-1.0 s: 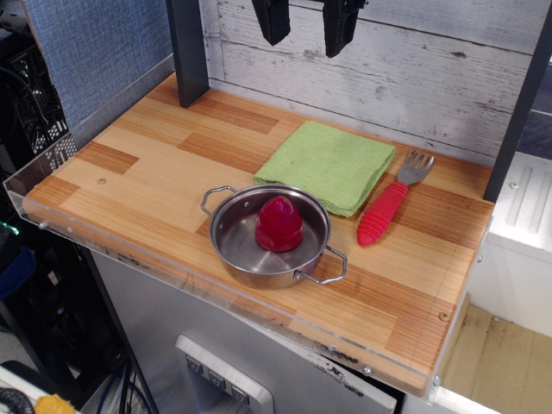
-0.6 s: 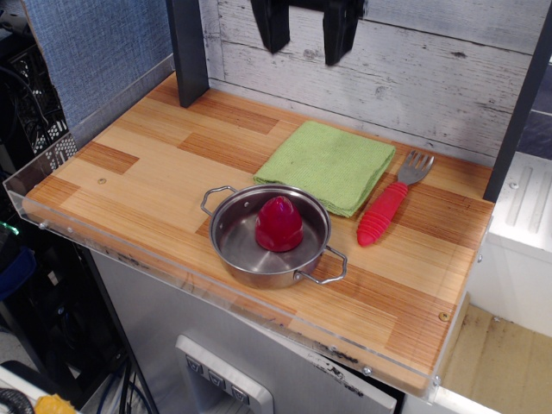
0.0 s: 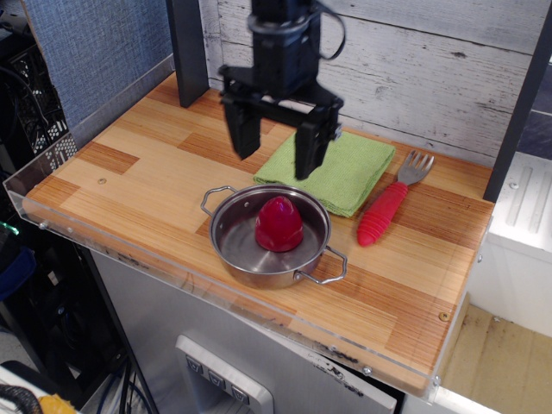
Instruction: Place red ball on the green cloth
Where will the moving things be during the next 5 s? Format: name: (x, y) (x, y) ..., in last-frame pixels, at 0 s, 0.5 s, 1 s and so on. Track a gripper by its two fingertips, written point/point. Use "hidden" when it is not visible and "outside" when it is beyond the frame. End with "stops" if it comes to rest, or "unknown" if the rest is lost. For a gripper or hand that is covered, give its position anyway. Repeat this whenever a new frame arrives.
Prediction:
red dome-shaped toy: (279, 225) (279, 225) (292, 227) (294, 224) (301, 202) (307, 182) (314, 163) (320, 150) (323, 162) stops
steel pot with two handles: (271, 235) (271, 235) (282, 238) stops
black robot gripper: (247, 156)/(304, 177) (257, 199)/(312, 221) (260, 223)/(313, 251) (265, 220)/(309, 244) (273, 200)/(315, 223) (280, 181)/(321, 202) (287, 163)/(327, 182) (294, 150)/(333, 168) (299, 161)/(336, 179) (296, 135)/(344, 158) (284, 100)/(338, 119)

